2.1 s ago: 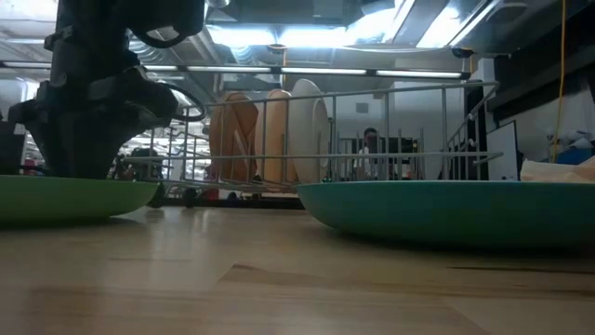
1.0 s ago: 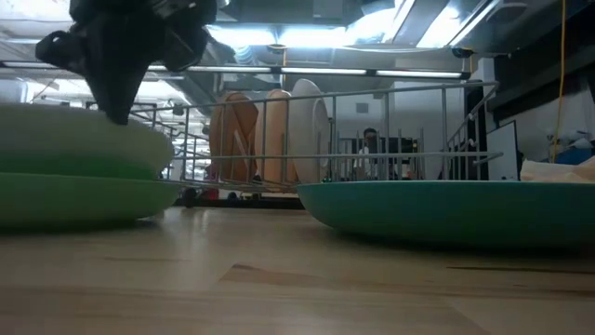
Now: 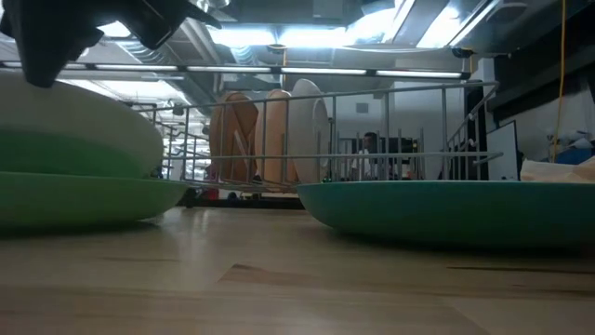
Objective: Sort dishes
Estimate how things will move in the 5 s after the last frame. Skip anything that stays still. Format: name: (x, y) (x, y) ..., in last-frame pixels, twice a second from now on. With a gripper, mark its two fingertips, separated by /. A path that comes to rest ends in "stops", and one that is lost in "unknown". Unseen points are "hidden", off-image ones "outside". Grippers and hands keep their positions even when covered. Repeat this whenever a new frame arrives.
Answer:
light green plate: (36, 201) (34, 201) (32, 201) (30, 201) (27, 201) (27, 201) (23, 201) (19, 202) stops
robot's left gripper: (34, 84)/(34, 84) (18, 79)/(18, 79) (30, 70)/(30, 70) outside outside outside outside outside outside outside outside
robot's right gripper: outside (233, 58)/(235, 64) (166, 99)/(174, 91) (123, 146)/(131, 130) (134, 176)/(140, 158) stops

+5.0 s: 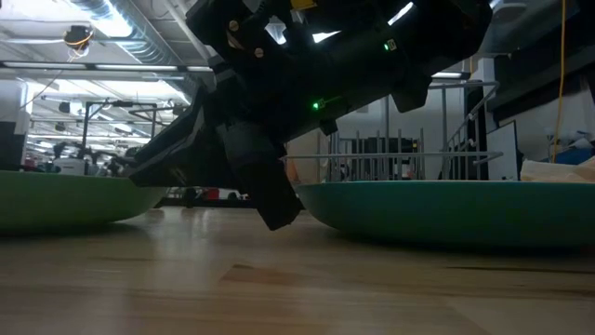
robot's right gripper: (137, 175)/(143, 157) (137, 175)/(143, 157) (137, 175)/(143, 157) (137, 175)/(143, 157) (137, 175)/(143, 157) (136, 175)/(142, 157) (138, 178)/(143, 160) (151, 174)/(157, 156) (144, 138)/(156, 127) (165, 178)/(172, 166) (164, 183)/(170, 170)

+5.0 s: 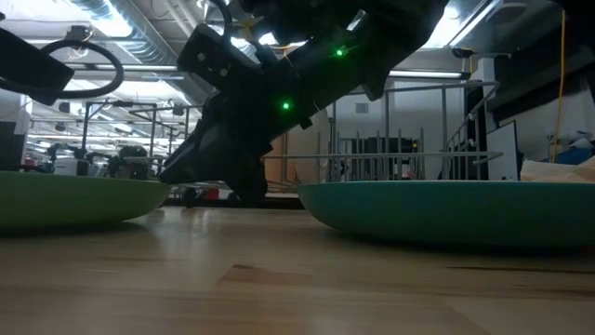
light green plate: (20, 201) (21, 201) (18, 200) (17, 201) (16, 201) (16, 201) (16, 201) (16, 201) (16, 201) (13, 201) (7, 201)
robot's right gripper: (164, 183)/(170, 170) (165, 185)/(171, 172) (166, 186)/(172, 172) (166, 186)/(172, 173) (163, 182)/(170, 169) (163, 181)/(170, 168) (164, 180)/(171, 167) (164, 180)/(171, 167) (164, 179)/(171, 166) (161, 178)/(168, 163) (139, 163)/(147, 144)

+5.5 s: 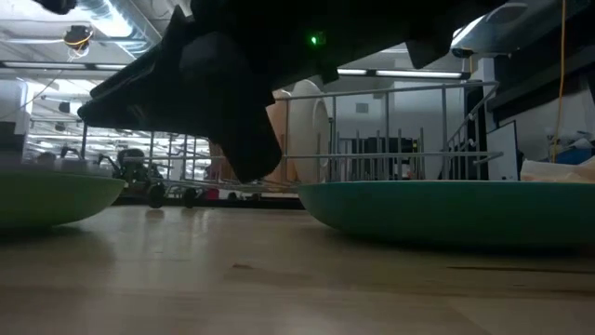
white plate: (2, 184) hidden hidden hidden hidden hidden hidden hidden hidden (30, 192) (33, 190)
light green plate: (0, 201) (0, 201) (0, 201) (0, 201) (2, 201) (4, 201) (8, 201) (12, 202) (17, 202) (27, 202) (34, 202)
robot's right gripper: (88, 112)/(101, 95) (94, 123)/(106, 105) (94, 124)/(107, 106) (99, 124)/(111, 106) (100, 124)/(112, 106) (96, 124)/(108, 106) (124, 163)/(131, 145) (142, 182)/(146, 164) (147, 189)/(150, 170) (148, 188)/(151, 169) (154, 190)/(157, 171)

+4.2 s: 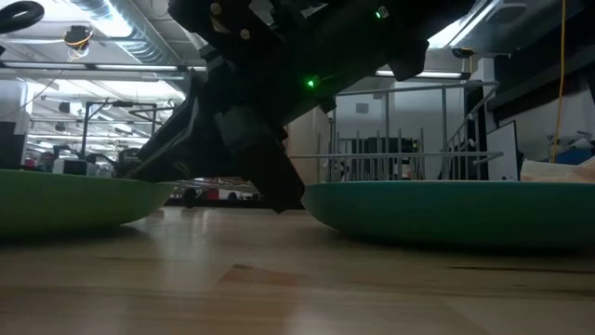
white plate: hidden (30, 192) (36, 188) (42, 185) (48, 181) (48, 169) (51, 161) (61, 159) (72, 159) (79, 159) (78, 143)
light green plate: (20, 202) (31, 202) (36, 201) (42, 201) (47, 200) (48, 201) (52, 201) (62, 201) (73, 196) (85, 196) (88, 200)
robot's left gripper: outside outside outside outside outside outside outside outside (10, 118)/(10, 118) (15, 118)/(1, 117) (33, 118)/outside
robot's right gripper: (146, 189)/(149, 170) (149, 190)/(152, 171) (153, 190)/(157, 171) (147, 173)/(153, 155) (133, 153)/(141, 136) (132, 150)/(140, 134) (122, 145)/(130, 129) (120, 145)/(128, 129) (133, 154)/(136, 148) (133, 155)/(134, 152) (95, 97)/(97, 96)

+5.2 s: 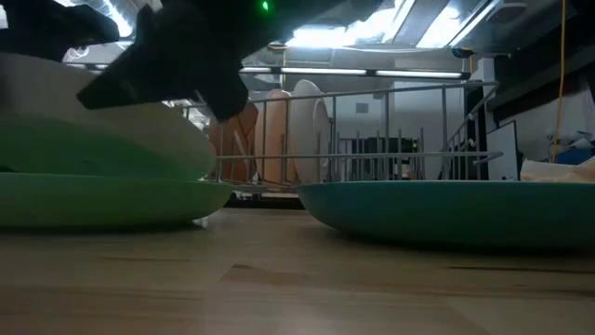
white plate: (76, 132) (96, 121) (117, 122) (134, 127) (132, 125) (129, 123) (120, 105) (107, 74) (203, 2) (292, 7) (306, 15)
light green plate: (87, 200) (87, 200) (87, 200) (101, 200) (99, 200) (97, 200) stops
robot's left gripper: (41, 119)/outside (55, 117)/(16, 115) (69, 114)/(56, 113) (86, 112)/(85, 112) (91, 111)/(91, 111) (101, 107)/(101, 107) (114, 76)/(114, 76) outside outside outside outside
robot's right gripper: (87, 84)/(89, 82) (94, 45)/(96, 44) (125, 55)/(126, 54) (143, 64)/(145, 61) (160, 74)/(163, 65) (191, 20)/(192, 13) (243, 8)/(240, 2) (320, 23)/(313, 16) outside outside outside

